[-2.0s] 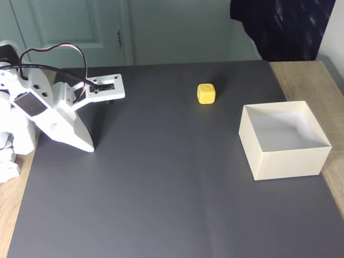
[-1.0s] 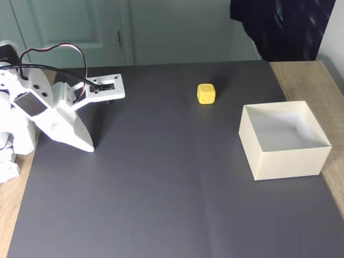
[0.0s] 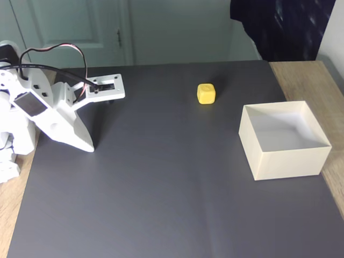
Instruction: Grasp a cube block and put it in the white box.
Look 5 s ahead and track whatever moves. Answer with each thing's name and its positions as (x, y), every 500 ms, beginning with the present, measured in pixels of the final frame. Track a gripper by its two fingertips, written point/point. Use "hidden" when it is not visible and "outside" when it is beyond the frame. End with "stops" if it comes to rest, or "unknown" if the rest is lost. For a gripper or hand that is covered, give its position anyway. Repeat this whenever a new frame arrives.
gripper: (96, 149)/(96, 148) (96, 149)/(96, 148) (96, 149)/(96, 148) (95, 152)/(95, 152) (108, 150)/(109, 148) (132, 108)/(132, 107) (192, 76)/(192, 75) (223, 79)/(223, 79) (219, 87)/(222, 80) (220, 99)/(232, 76) (227, 105)/(240, 81)

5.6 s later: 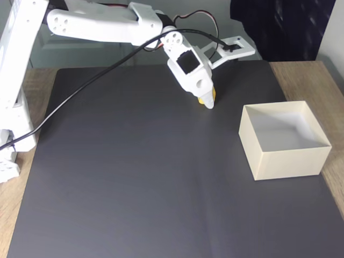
yellow cube: (206, 94) (205, 93) (169, 90) (169, 92) (169, 92) (169, 92) (169, 92) (169, 92) (169, 92) (169, 92) (171, 95)
gripper: (222, 107)/(232, 87) (226, 102)/(232, 88) (223, 99)/(223, 99) (223, 84)/(226, 77) (189, 77)/(199, 55) (183, 86)/(196, 60) (184, 93)/(202, 60) (185, 100)/(203, 69) (184, 102)/(198, 74) (184, 103)/(194, 82) (184, 101)/(189, 91)

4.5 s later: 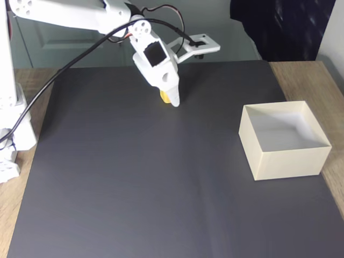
yellow cube: (169, 92) (171, 95) (172, 93) (208, 76) (252, 55) (282, 72) (282, 98) (289, 104) (297, 154) stops
gripper: (184, 103)/(194, 82) (184, 101)/(189, 91) (184, 99)/(188, 91) (224, 54)/(228, 45) (271, 53)/(277, 40) (301, 73)/(308, 60) (304, 105)/(311, 93) (311, 111)/(318, 100) (311, 118)/(329, 90) (277, 85)/(278, 82) (221, 38)/(222, 37)

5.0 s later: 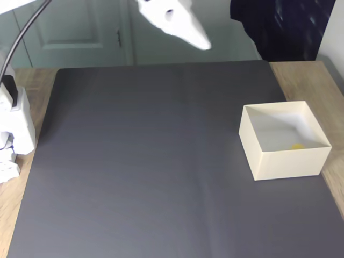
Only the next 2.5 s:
gripper: (221, 38)/(222, 37) (172, 60)/(172, 60) (144, 91)/(144, 91) (136, 105)/(136, 105) (120, 128)/(120, 127) unknown

